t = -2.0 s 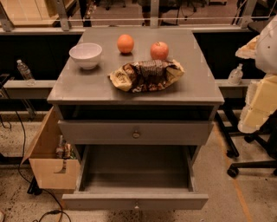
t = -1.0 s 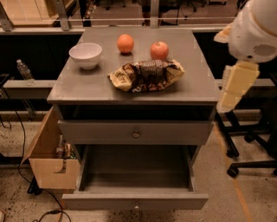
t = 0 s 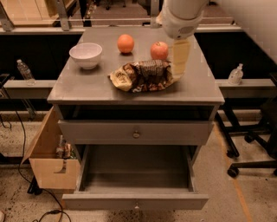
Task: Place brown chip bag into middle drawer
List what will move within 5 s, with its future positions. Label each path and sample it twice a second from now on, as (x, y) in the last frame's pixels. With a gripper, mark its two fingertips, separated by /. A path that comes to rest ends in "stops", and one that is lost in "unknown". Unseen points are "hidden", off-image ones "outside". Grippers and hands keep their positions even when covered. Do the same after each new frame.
brown chip bag: (147, 76) (147, 76) (147, 76) (147, 75) (147, 74) (154, 65) (160, 56) (162, 65) (165, 80) (166, 99) (163, 111)
robot gripper: (177, 77)/(157, 21) (163, 81)/(147, 30) (155, 83)/(143, 40) (151, 79)/(147, 61) (150, 75)/(148, 70) (154, 63)/(153, 58) (160, 53)/(158, 48) (163, 61)/(160, 56) (165, 75)/(163, 69) (165, 95)/(163, 89) (162, 107)/(161, 101)

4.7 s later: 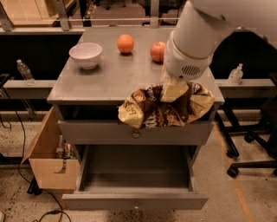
brown chip bag: (166, 105) (161, 113) (160, 117) (154, 133) (146, 150) (138, 163) (132, 171) (131, 172) (129, 174) (132, 174) (135, 174)
robot gripper: (165, 102)/(164, 96) (161, 110)/(159, 104) (160, 113)/(158, 107) (155, 129)/(154, 123) (148, 145)/(146, 140) (140, 159)/(139, 154) (135, 167)/(134, 162) (133, 169)/(132, 164) (131, 171)/(130, 166) (133, 171)/(133, 166) (136, 171)/(135, 166)

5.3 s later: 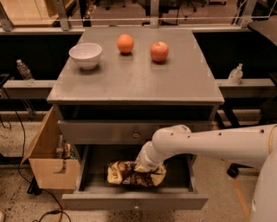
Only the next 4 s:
brown chip bag: (136, 173) (136, 174) (136, 174) (137, 176) (138, 181) stops
robot gripper: (137, 171)/(136, 166) (137, 171)/(136, 167) (137, 171)/(136, 167) (136, 176)/(136, 162) (136, 188)/(137, 150) (139, 191)/(140, 147) (144, 194)/(146, 147) (150, 200)/(153, 150) (156, 203)/(160, 150)

